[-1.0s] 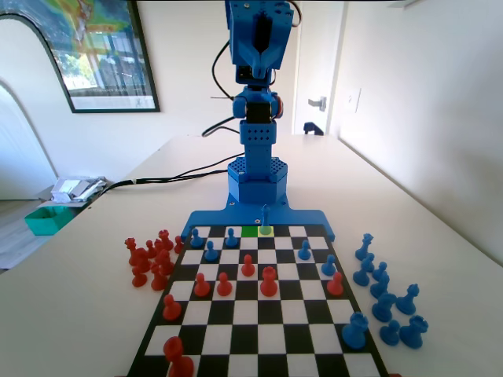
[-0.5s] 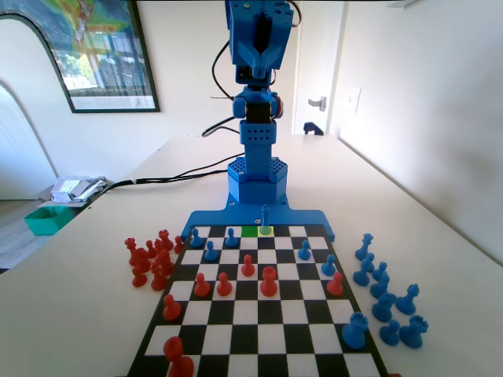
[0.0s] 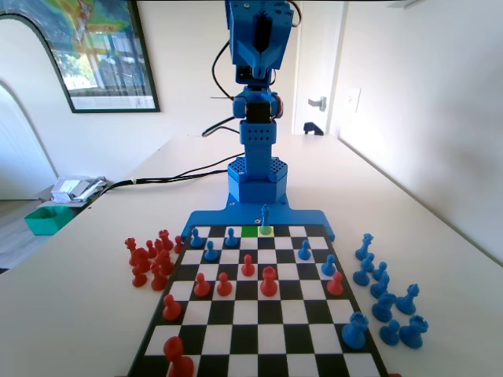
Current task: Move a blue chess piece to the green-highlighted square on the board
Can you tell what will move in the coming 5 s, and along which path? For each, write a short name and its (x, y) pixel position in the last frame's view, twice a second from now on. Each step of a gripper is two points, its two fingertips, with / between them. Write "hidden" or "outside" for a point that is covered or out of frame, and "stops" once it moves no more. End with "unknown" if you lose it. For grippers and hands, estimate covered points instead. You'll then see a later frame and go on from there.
gripper: (253, 95)/(253, 95) (252, 95)/(252, 95) (255, 80)/(255, 80) (242, 92)/(242, 92) (244, 169)/(244, 169) (263, 195)/(265, 192) (265, 213)/(269, 209) (271, 220)/(274, 215) (271, 222)/(274, 217) (267, 228)/(271, 222) (267, 233)/(270, 227)

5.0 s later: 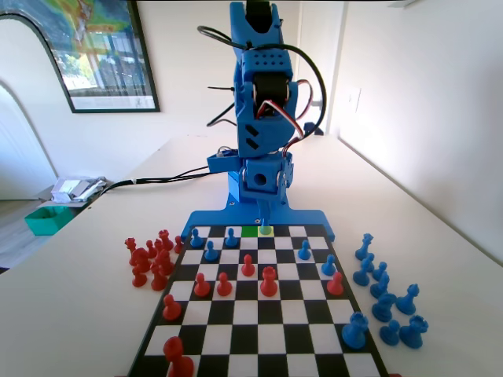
blue chess king: (265, 221) (265, 221) (265, 221) (262, 219) (253, 216) (249, 220) stops
gripper: (267, 233)/(270, 227) (265, 234)/(268, 229) (266, 234)/(267, 232) (264, 230)/(265, 228) (253, 228)/(254, 226) (248, 233)/(249, 231) (249, 236)/(252, 232) (248, 225)/(251, 220) (254, 217)/(254, 217) (258, 153)/(258, 153) (257, 115)/(257, 115)

